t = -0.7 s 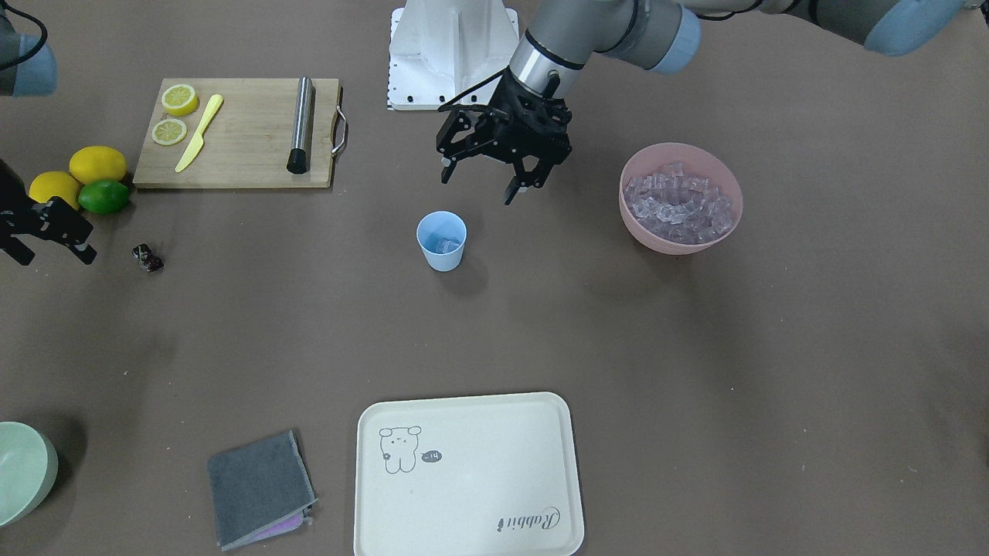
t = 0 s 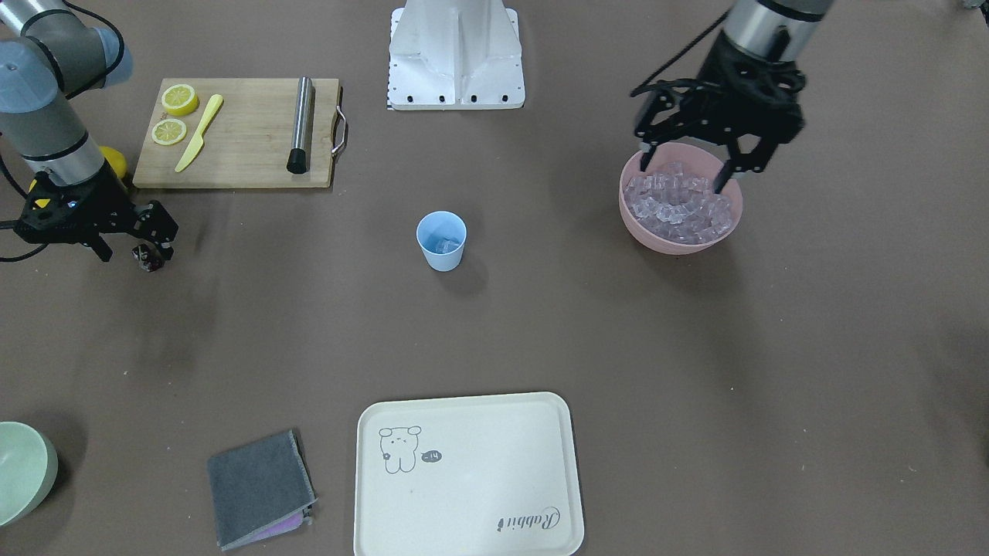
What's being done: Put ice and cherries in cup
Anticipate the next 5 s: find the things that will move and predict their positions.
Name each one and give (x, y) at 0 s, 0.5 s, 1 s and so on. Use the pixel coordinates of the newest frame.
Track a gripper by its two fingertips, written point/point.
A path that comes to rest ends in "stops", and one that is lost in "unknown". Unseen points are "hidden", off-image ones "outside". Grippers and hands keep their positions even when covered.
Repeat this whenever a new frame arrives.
dark cherries: (148, 258) (148, 258) (148, 258) (150, 260) (153, 262) (173, 264) (245, 263) (308, 257) (364, 248) (420, 239) (446, 236)
robot's left gripper: (722, 189)/(655, 169) (888, 188)/(816, 166) (908, 187)/(836, 166) (910, 191)/(839, 170) (911, 194)/(839, 174) (984, 199)/(913, 189) outside/(970, 198) outside outside stops
robot's right gripper: (168, 257)/(110, 259) (185, 253)/(127, 256) (171, 254)/(120, 261) (150, 261)/(126, 265) (137, 263)/(135, 263) (152, 270)/(151, 270) (218, 274)/(216, 274) (346, 236)/(345, 236) (413, 226)/(412, 226) (441, 225)/(439, 225) (444, 229)/(442, 229)

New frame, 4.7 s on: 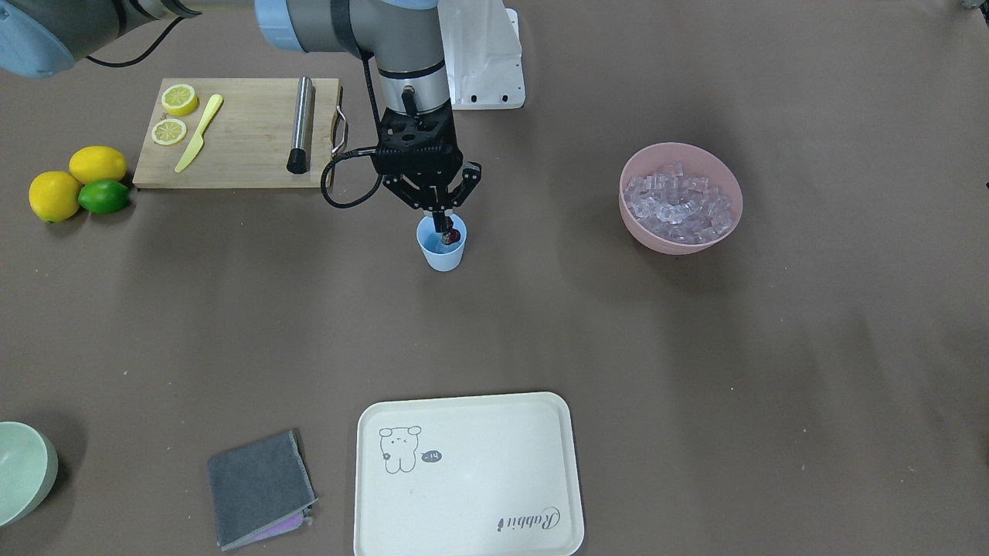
robot's right gripper: (444, 230)/(443, 230) (440, 228)/(439, 228) (438, 228)/(436, 228) (448, 229)/(418, 230) (441, 233)/(382, 236) (299, 261)/(225, 265) (53, 250)/outside outside outside outside outside

